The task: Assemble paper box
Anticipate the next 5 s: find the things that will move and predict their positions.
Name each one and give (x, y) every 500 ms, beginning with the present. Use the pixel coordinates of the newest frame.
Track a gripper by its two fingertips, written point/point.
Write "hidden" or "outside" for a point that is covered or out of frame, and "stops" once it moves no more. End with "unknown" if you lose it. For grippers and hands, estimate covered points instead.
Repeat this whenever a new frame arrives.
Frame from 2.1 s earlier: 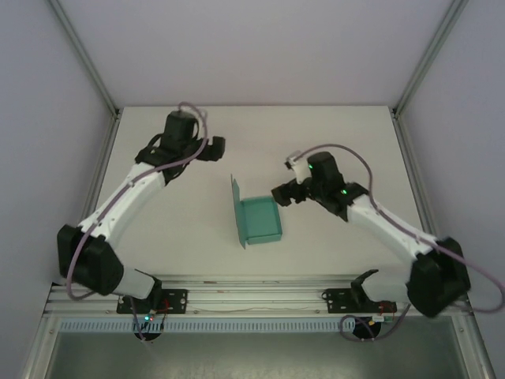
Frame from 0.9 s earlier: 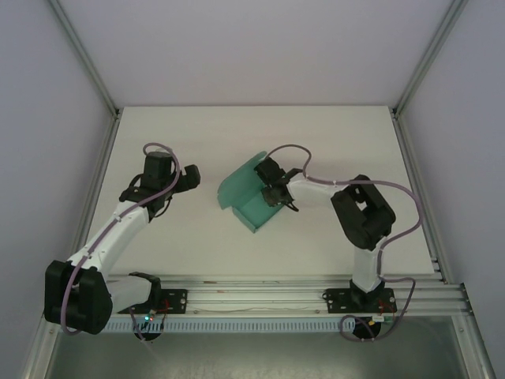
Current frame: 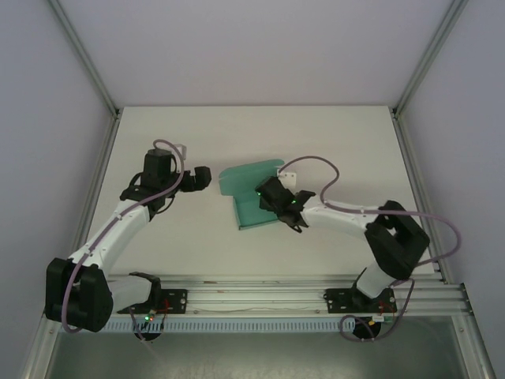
teal paper box: (255, 197) (255, 197) (256, 197) (253, 193) (254, 183) (255, 172) (253, 169) (252, 170) (252, 177) (252, 184) (252, 186)
robot's left gripper: (183, 172)/(209, 172) (212, 171)/(228, 186) (229, 180)/(234, 187) (229, 182)/(229, 182) (228, 162)/(229, 162) (233, 155)/(233, 155) (236, 155)/(236, 155) (238, 160)/(239, 160) (233, 172)/(244, 172) (206, 165)/(232, 159) (217, 171)/(235, 162)
robot's right gripper: (264, 198)/(287, 195) (267, 178)/(283, 154) (269, 181)/(271, 165) (272, 177)/(272, 177) (269, 165)/(269, 165) (268, 156)/(269, 156) (267, 156)/(268, 156) (270, 161)/(270, 161) (270, 167)/(270, 167) (269, 172)/(269, 172) (265, 175)/(266, 175)

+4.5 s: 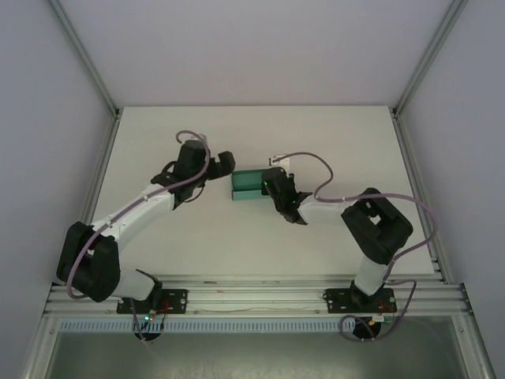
teal paper box: (252, 184) (252, 186) (252, 188) (252, 191) (252, 193) (252, 195) (252, 195) (251, 200) (250, 199) (253, 194) (263, 187)
robot's left gripper: (205, 164)/(231, 159) (218, 172)/(236, 163) (228, 181)/(239, 175) (232, 180)/(239, 176) (233, 181)/(238, 179) (233, 182)/(238, 180) (231, 187)/(240, 184) (234, 189)/(237, 188) (233, 189)/(234, 188) (230, 189)/(236, 185) (240, 158)/(255, 179)
robot's right gripper: (269, 172)/(269, 172) (265, 176)/(266, 175) (264, 188)/(272, 185) (262, 196)/(286, 187) (273, 184)/(299, 181) (262, 191)/(276, 189) (262, 189)/(271, 189) (261, 190)/(276, 190) (256, 190)/(274, 193) (252, 190)/(259, 193) (268, 178)/(274, 185)

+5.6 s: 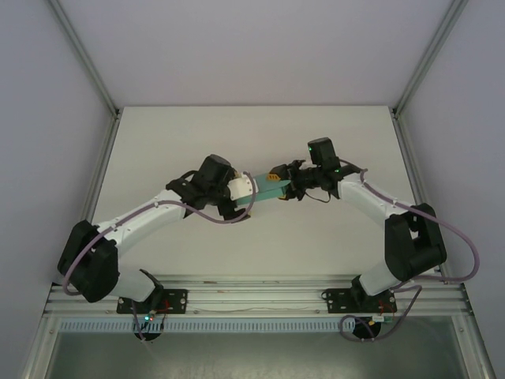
teal paper box: (263, 189) (265, 188) (266, 191) (264, 204) (264, 206) (265, 206) (265, 206) stops
robot's left gripper: (243, 183)/(249, 211) (246, 184)/(250, 198) (247, 192)/(249, 204) (249, 201)/(249, 213) (251, 201)/(252, 214) (252, 202)/(252, 215) (251, 202)/(252, 216) (251, 201)/(253, 215) (252, 199)/(254, 215) (249, 187)/(257, 212) (223, 185)/(237, 197)
robot's right gripper: (265, 179)/(270, 188) (266, 178)/(270, 189) (289, 162)/(301, 184) (308, 159)/(332, 154) (288, 190)/(300, 179) (285, 194)/(290, 187) (283, 191)/(285, 190) (282, 189)/(283, 189) (285, 189)/(285, 189) (283, 192)/(283, 192) (281, 193)/(281, 193)

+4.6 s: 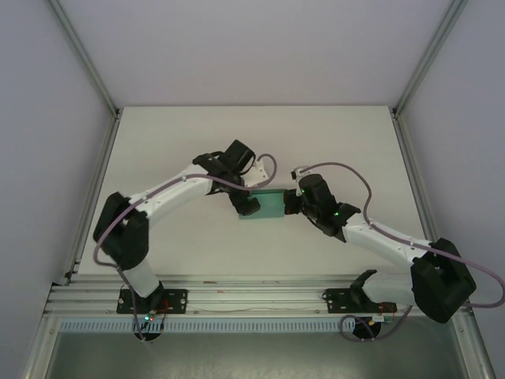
robot's left gripper: (245, 182)/(255, 207) (224, 185)/(237, 196) (236, 194)/(238, 195) (237, 195)/(238, 195) (238, 198)/(239, 198) (239, 200)/(241, 201) (243, 200)/(245, 200) (248, 198)/(250, 199) (249, 197)/(254, 199) (231, 199)/(256, 207) (237, 193)/(254, 193)
robot's right gripper: (283, 192)/(283, 192) (281, 193)/(281, 193) (281, 192)/(281, 192) (279, 193)/(279, 193) (278, 194)/(278, 194) (279, 195)/(279, 195) (282, 197)/(284, 196) (278, 186)/(294, 184) (287, 188)/(300, 188) (286, 191)/(297, 192) (286, 191)/(297, 192)

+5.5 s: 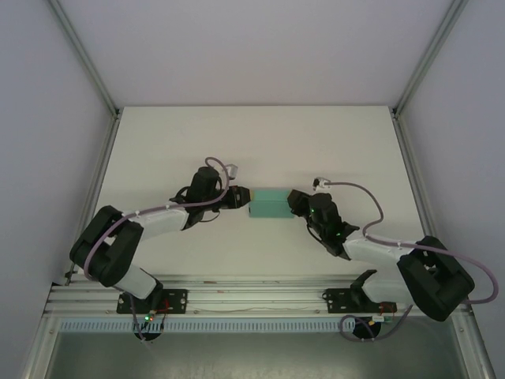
robot's left gripper: (251, 197)/(254, 197) (252, 195)/(257, 195) (233, 177)/(256, 179) (193, 174)/(219, 172) (196, 178)/(222, 177) (196, 181)/(221, 180) (195, 182)/(221, 181) (195, 184)/(221, 184) (235, 203)/(254, 203) (251, 205)/(268, 203) (251, 199)/(268, 196)
robot's right gripper: (289, 194)/(294, 194) (292, 192)/(295, 192) (282, 182)/(302, 180) (264, 192)/(283, 171) (269, 209)/(277, 182) (270, 205)/(272, 189) (266, 195)/(264, 179) (262, 214)/(261, 186) (276, 172)/(295, 155) (266, 181)/(281, 171) (266, 186)/(275, 183)

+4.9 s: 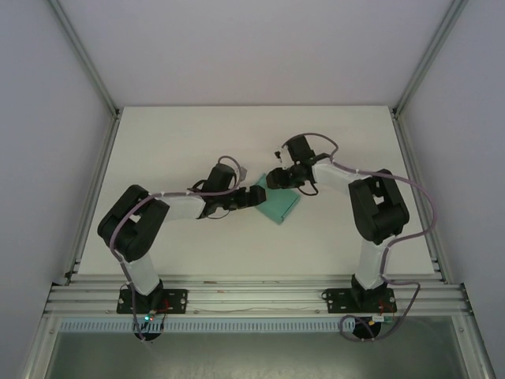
teal paper box: (275, 198) (267, 204) (266, 199) stops
robot's left gripper: (251, 200)/(268, 197) (248, 199)/(263, 196) (251, 192)/(256, 191) (249, 191)/(259, 188) (241, 202)/(262, 199) (242, 214)/(260, 211) (251, 216)/(261, 213) (255, 214)/(261, 212) (248, 212)/(263, 209) (206, 178)/(232, 174) (141, 184)/(168, 176)
robot's right gripper: (266, 184)/(275, 181) (264, 190)/(272, 190) (265, 185)/(271, 186) (265, 184)/(271, 185) (262, 188)/(268, 189) (262, 188)/(268, 189) (263, 188)/(268, 189) (264, 187)/(270, 187) (264, 185)/(276, 185) (283, 159)/(310, 157) (345, 182)/(374, 186)

